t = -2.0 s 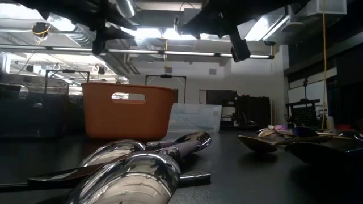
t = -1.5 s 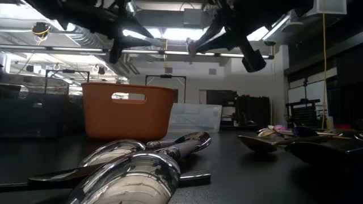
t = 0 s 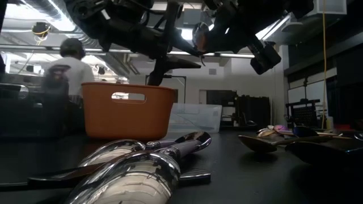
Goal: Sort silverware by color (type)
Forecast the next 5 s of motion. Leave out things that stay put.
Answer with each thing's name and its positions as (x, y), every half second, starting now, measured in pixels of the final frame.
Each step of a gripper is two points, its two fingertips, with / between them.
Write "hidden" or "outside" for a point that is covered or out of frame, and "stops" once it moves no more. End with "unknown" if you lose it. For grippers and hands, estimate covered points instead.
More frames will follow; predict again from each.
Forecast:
small silver spoon: (201, 41) (201, 41) (202, 40) (202, 39) (191, 60) (192, 70) (152, 54) (111, 37) (94, 74) hidden hidden
robot's left gripper: (201, 66)/(203, 58) (201, 63)/(204, 55) (199, 67)/(202, 59) (201, 63)/(202, 60) (200, 65)/(200, 65) (198, 65)/(199, 65) (168, 50)/(168, 50) (115, 48)/(115, 48) (94, 81)/(94, 81) (90, 93)/(91, 93) (85, 98)/(88, 97)
robot's right gripper: (197, 52)/(197, 52) (197, 51)/(197, 51) (197, 51)/(197, 51) (198, 52)/(198, 52) (197, 51)/(196, 49) (191, 50)/(187, 43) (207, 22)/(206, 18) (217, 44)/(217, 41) (220, 58)/(219, 55) (223, 67)/(222, 66) (224, 68)/(223, 67)

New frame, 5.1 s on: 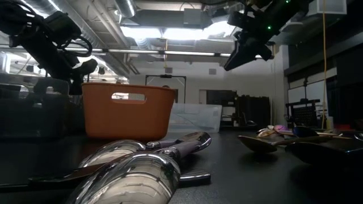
silver spoon with lavender handle: (282, 132) (282, 132) (282, 132) (282, 132) (282, 132) (282, 132) (282, 132) (280, 131) (278, 131) (266, 124) (245, 107)
robot's left gripper: (84, 98)/(88, 97) (88, 93)/(92, 91) (95, 84)/(99, 82) stops
robot's right gripper: (226, 70)/(225, 69) (262, 92)/(264, 91) (277, 104)/(280, 104) (285, 124)/(288, 124) (289, 129)/(292, 129) (287, 129)/(290, 129) (290, 137)/(293, 137) (292, 140)/(294, 139) (291, 138)/(292, 138) (276, 128)/(277, 128) (251, 109)/(252, 110)

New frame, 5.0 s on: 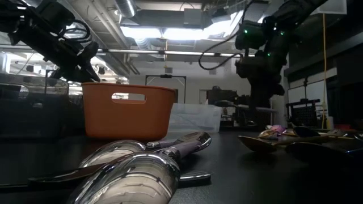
silver spoon with lavender handle: (245, 107) (223, 86) (203, 64) (194, 46) (190, 35) (186, 27) (188, 28) (192, 29) stops
robot's left gripper: (96, 83)/(100, 80) (116, 48)/(117, 44) (121, 36)/(121, 31) (126, 25)/(125, 18) (141, 28)/(141, 17) (152, 32)/(152, 21) (175, 25)/(176, 16) (189, 27)/(191, 18) stops
robot's right gripper: (251, 109)/(252, 110) (229, 89)/(230, 91) (204, 65)/(205, 67) (196, 50)/(196, 52) (189, 33)/(189, 35) stops

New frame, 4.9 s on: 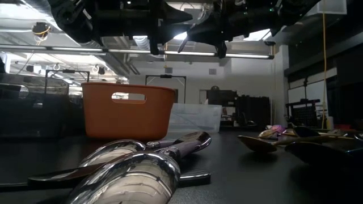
silver spoon with lavender handle: (192, 29) (192, 29) (187, 32) (181, 40) (169, 59) (154, 55) (152, 62) (153, 65) (155, 70) hidden hidden
robot's left gripper: (189, 27)/(191, 18) (189, 29)/(191, 20) (192, 27)/(192, 18) (190, 39)/(190, 34) (172, 73)/(172, 73) (156, 79)/(156, 79) (138, 82)/(138, 82) stops
robot's right gripper: (187, 34)/(188, 36) (188, 34)/(188, 36) (187, 31)/(187, 32) (176, 47)/(176, 47) (162, 70)/(162, 70) (150, 68)/(151, 69) (150, 74)/(150, 74) (152, 80)/(152, 80) (154, 84)/(155, 85) (158, 91)/(158, 91) (158, 91)/(159, 92)

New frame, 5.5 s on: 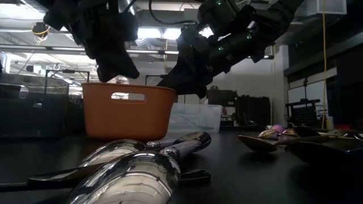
long thin gold spoon: (285, 135) (285, 135) (285, 135) (285, 135) (285, 135) (285, 135) (285, 135) (285, 135) (282, 132) (278, 129) (274, 125)
robot's left gripper: (137, 75)/(137, 75) (135, 25)/(135, 25) (117, 13)/(117, 13) (115, 19)/(115, 19) stops
robot's right gripper: (157, 90)/(160, 94) (160, 83)/(161, 86) (201, 63)/(201, 65) (248, 83)/(247, 84) (269, 125)/(269, 126) (279, 128)/(278, 129) (282, 135)/(281, 136) (281, 139)/(279, 139) (280, 139)/(279, 139) (278, 139)/(278, 139) (270, 132)/(270, 132)

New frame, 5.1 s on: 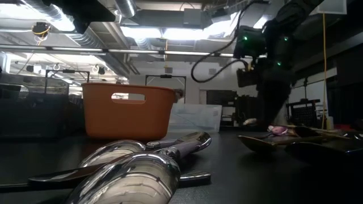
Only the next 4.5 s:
long thin gold spoon: (273, 125) (242, 99) (212, 74) (187, 49) (163, 24) (161, 21) stops
robot's left gripper: (115, 19)/(115, 19) (116, 20)/(116, 20) (116, 20)/(116, 20) (123, 24)/(123, 22) (147, 21)/(148, 17) (158, 29)/(160, 25) (165, 35)/(168, 32) (166, 34)/(167, 33) stops
robot's right gripper: (264, 127)/(264, 127) (242, 101)/(242, 101) (197, 67)/(197, 67) (175, 32)/(175, 32) (159, 9)/(159, 9) (157, 4)/(157, 4) (157, 4)/(157, 4) (157, 5)/(157, 5) (157, 6)/(157, 6) (156, 9)/(157, 16)

